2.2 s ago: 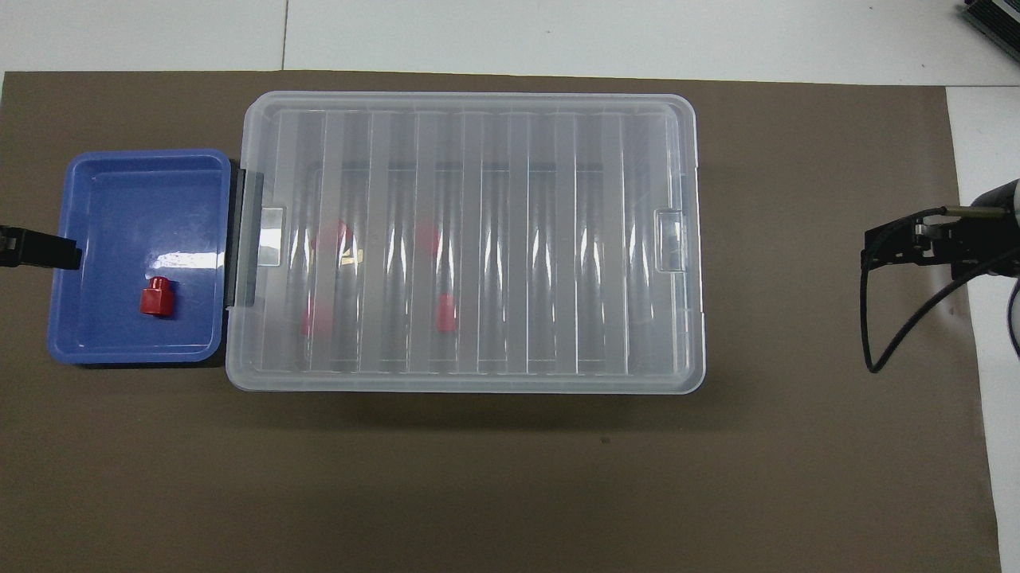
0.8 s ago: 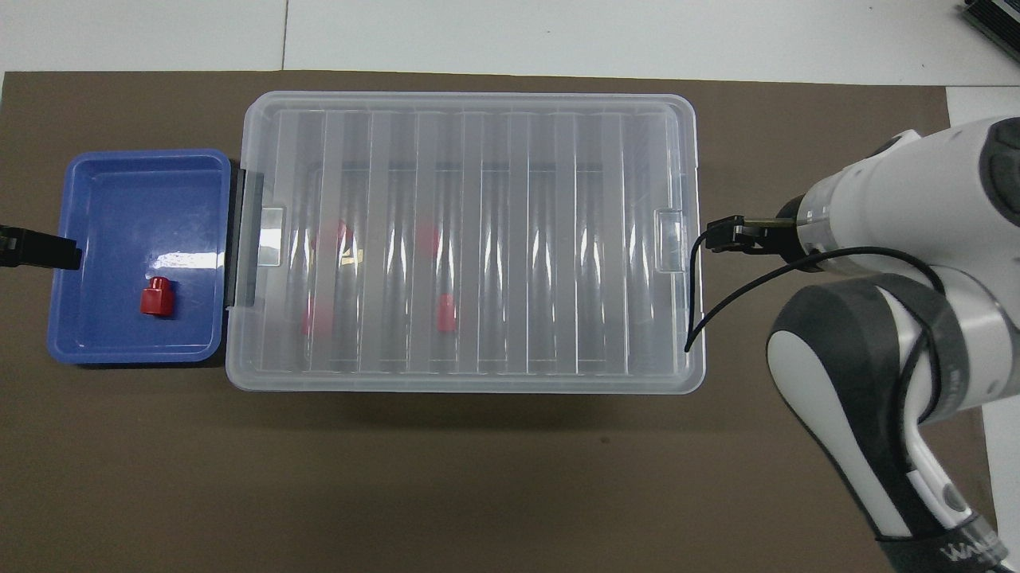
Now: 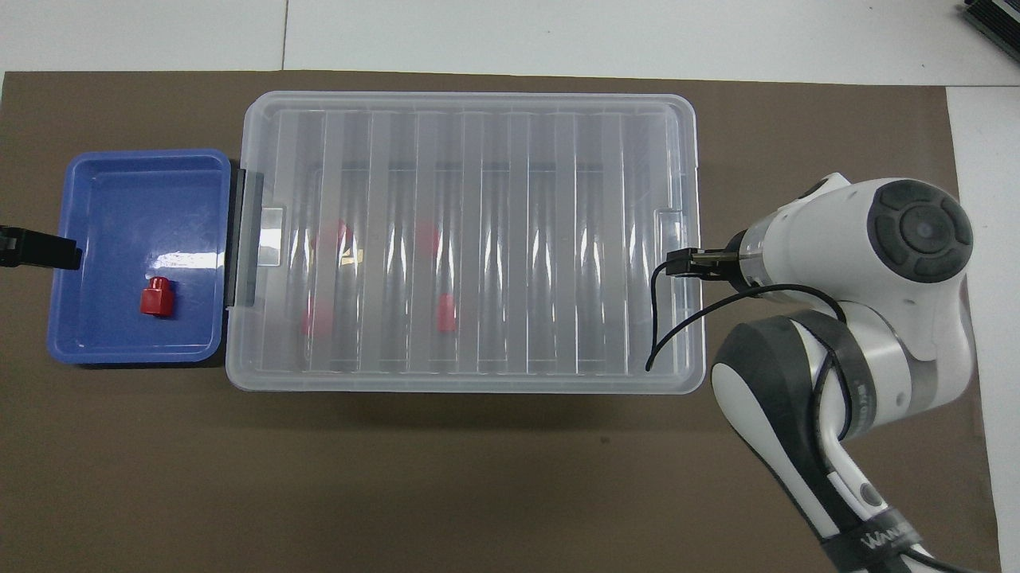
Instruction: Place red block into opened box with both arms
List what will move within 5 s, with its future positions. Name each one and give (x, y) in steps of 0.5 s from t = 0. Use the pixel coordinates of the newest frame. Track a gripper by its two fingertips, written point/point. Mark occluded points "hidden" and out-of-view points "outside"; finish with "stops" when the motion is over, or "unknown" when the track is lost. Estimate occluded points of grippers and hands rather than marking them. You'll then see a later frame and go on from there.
clear ribbed plastic lid: (469, 240) (476, 240) (528, 241) (604, 242) (620, 244) (637, 244) (645, 244) stops
robot's left gripper: (68, 256)/outside (68, 256)/outside (68, 256)/outside (68, 256)/outside (68, 256)/outside (68, 256)/outside (42, 268)/outside (31, 269)/outside (74, 268)/outside (136, 282)/(70, 285) (173, 291)/(114, 299)
robot's right gripper: (749, 273)/(683, 269) (757, 278)/(691, 273) (811, 272)/(745, 273) (888, 266)/(823, 280) (898, 264)/(835, 282) (911, 265)/(848, 284) (921, 267)/(858, 285) (928, 263)/(863, 279) (886, 267)/(814, 270) (909, 231)/(829, 225) (957, 237)/(868, 228)

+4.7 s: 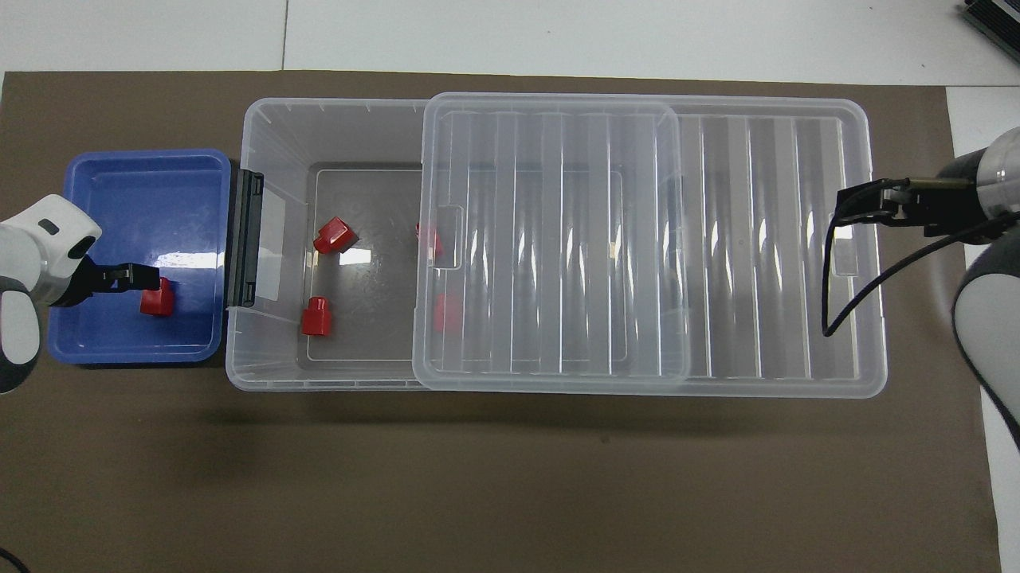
red block: (156, 298) (156, 298) (156, 298) (125, 296) (159, 270) (257, 250) (356, 258) (376, 267) stops
robot's left gripper: (149, 280)/(85, 287) (178, 295)/(120, 303) (168, 300)/(142, 303) (150, 301)/(128, 303) (103, 262)/(77, 270) (278, 234)/(254, 247) (379, 262)/(358, 270) (385, 260)/(366, 267) (386, 267)/(367, 274) (397, 266)/(349, 283) (340, 233)/(278, 256)
robot's right gripper: (928, 226)/(844, 217) (965, 240)/(876, 229) (963, 269)/(874, 258) (961, 270)/(873, 258) (960, 269)/(873, 258) (961, 270)/(873, 258) (969, 269)/(881, 256) (931, 249)/(891, 242) (930, 252)/(929, 252) (937, 252)/(936, 252) (911, 257)/(911, 257)

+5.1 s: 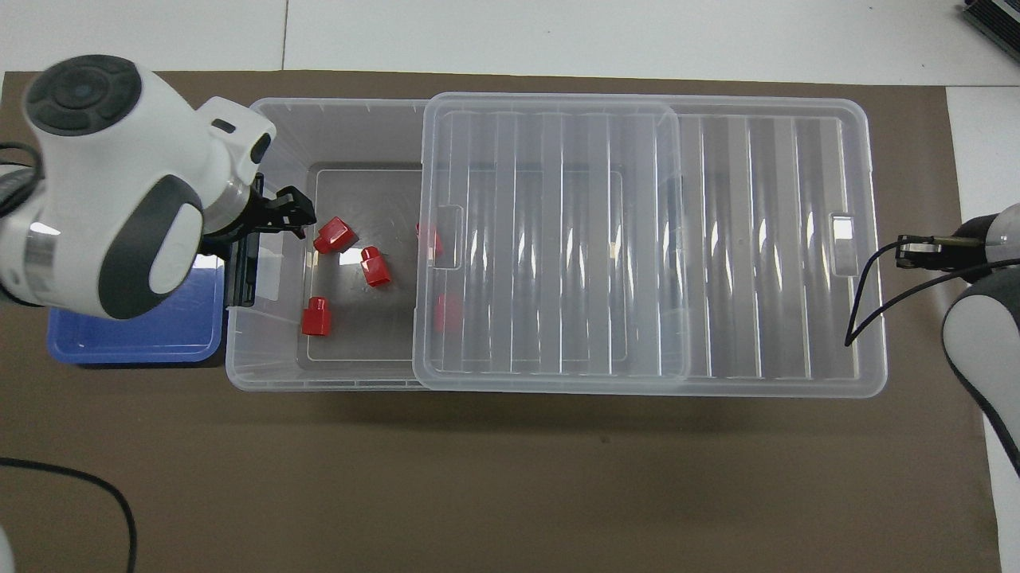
clear ribbed plastic lid: (649, 244) (641, 243) (607, 242) (541, 240) (492, 240) (476, 240) stops
robot's left gripper: (297, 229)/(229, 250) (89, 262)/(6, 264) (31, 281)/outside (14, 301)/outside (41, 295)/outside (117, 290)/(32, 272) (115, 290)/(30, 273) stops
robot's right gripper: (906, 259)/(906, 259) (876, 262)/(875, 262) (841, 264)/(840, 264) (776, 270)/(776, 270) (727, 278)/(727, 278) (718, 280)/(717, 280) (712, 282)/(711, 282) (712, 281)/(712, 281) (779, 279)/(779, 279) (888, 266)/(847, 258) (976, 261)/(890, 248)

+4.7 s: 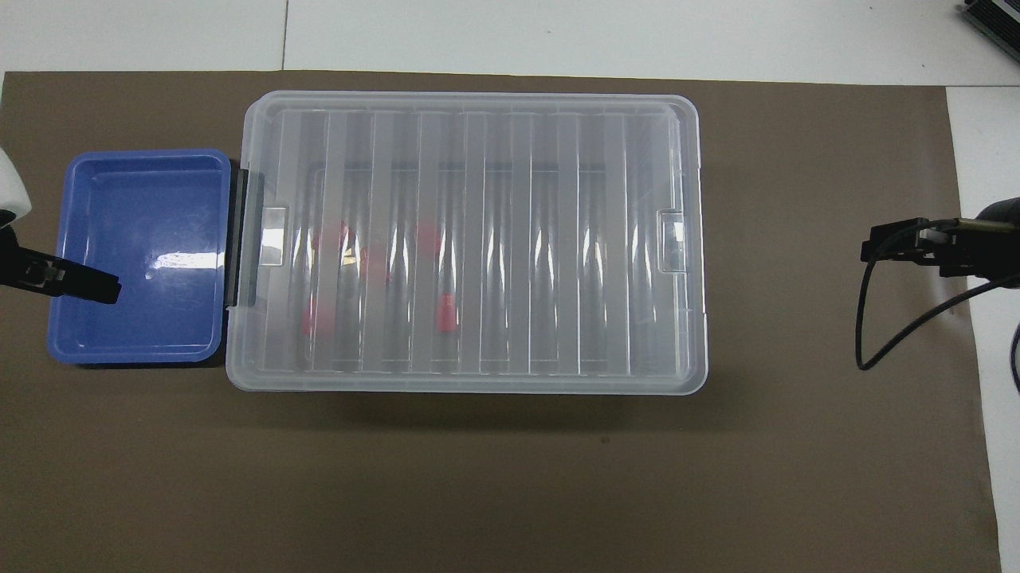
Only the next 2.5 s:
robot's right gripper: (945, 266)/(872, 252) (973, 268)/(887, 256) (961, 269)/(876, 258) (948, 268)/(863, 259) (943, 269)/(857, 261) (940, 272)/(855, 264)

